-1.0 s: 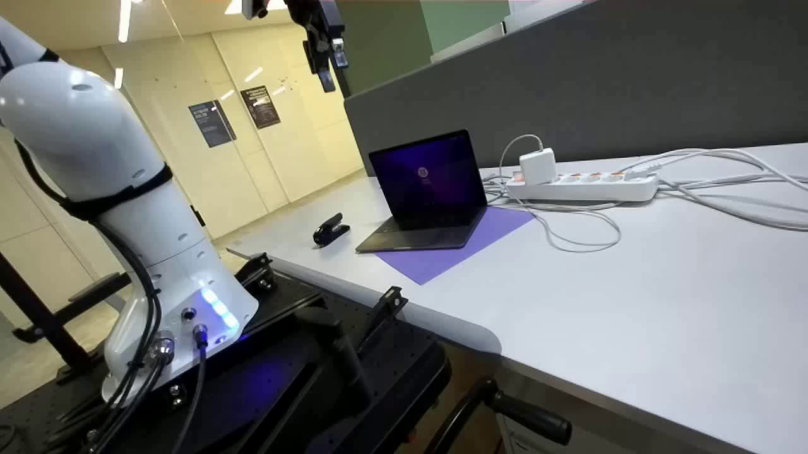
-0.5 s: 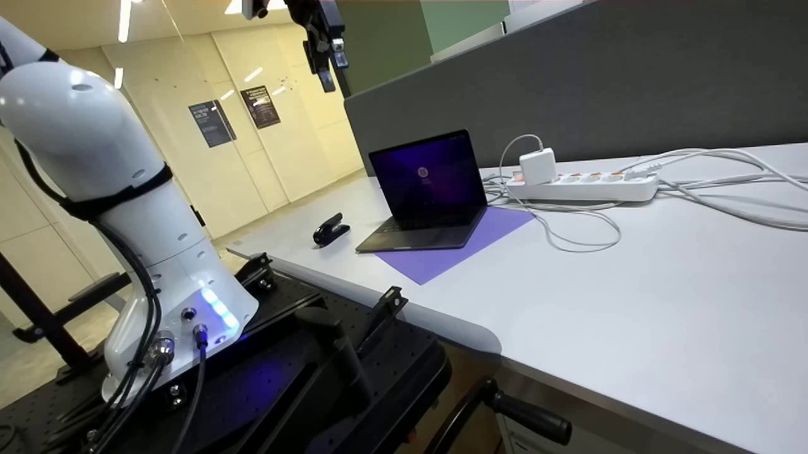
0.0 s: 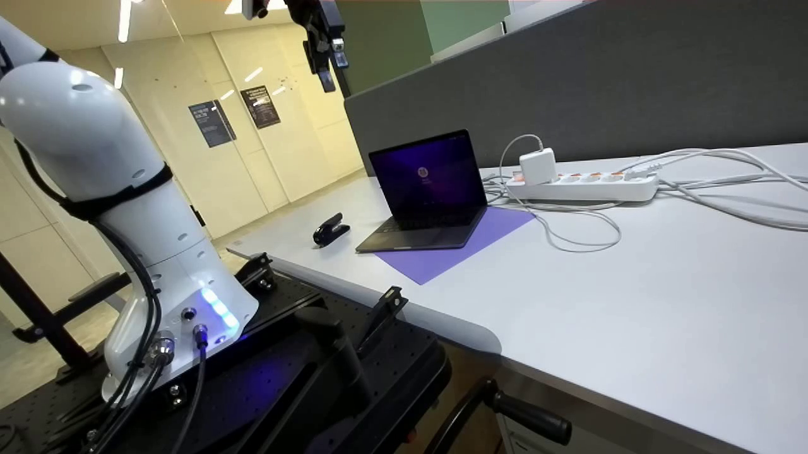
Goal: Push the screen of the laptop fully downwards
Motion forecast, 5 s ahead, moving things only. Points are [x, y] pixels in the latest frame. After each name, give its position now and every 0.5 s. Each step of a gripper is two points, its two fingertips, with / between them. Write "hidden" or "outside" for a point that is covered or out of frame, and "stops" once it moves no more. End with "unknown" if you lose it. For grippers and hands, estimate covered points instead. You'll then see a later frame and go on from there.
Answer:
gripper: [345, 68]/[332, 90] [361, 65]/[347, 86] [401, 66]/[380, 86] [415, 82]/[387, 97] [419, 84]/[391, 99] [433, 100]/[412, 111] [423, 119]/[417, 121] [423, 129]/[423, 129] [425, 135]/[424, 135] stops

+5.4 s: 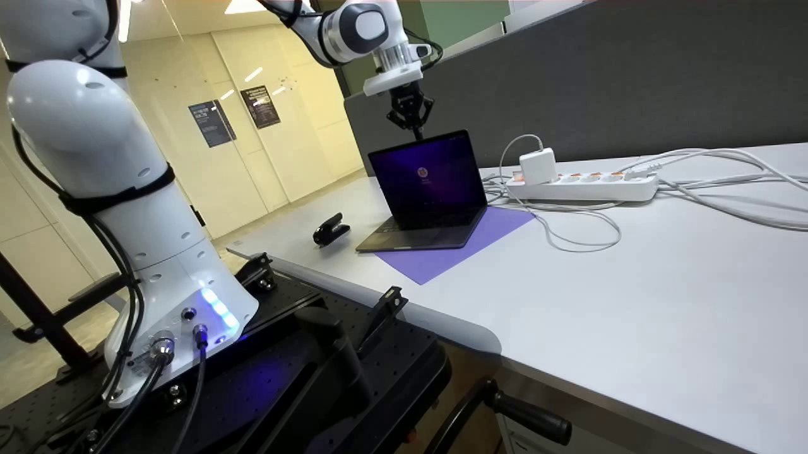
dark grey laptop: [427, 193] [425, 195] [424, 201] [423, 211] [423, 221] [423, 226] stops
gripper: [420, 139]/[420, 140] [412, 149]/[412, 149] [399, 164]/[399, 164] [394, 182]/[394, 182] [395, 200]/[395, 200] [402, 217]/[402, 217] [407, 235]/[407, 235] [411, 240]/[411, 240] [413, 233]/[413, 233] [405, 198]/[405, 198] [398, 178]/[388, 179]

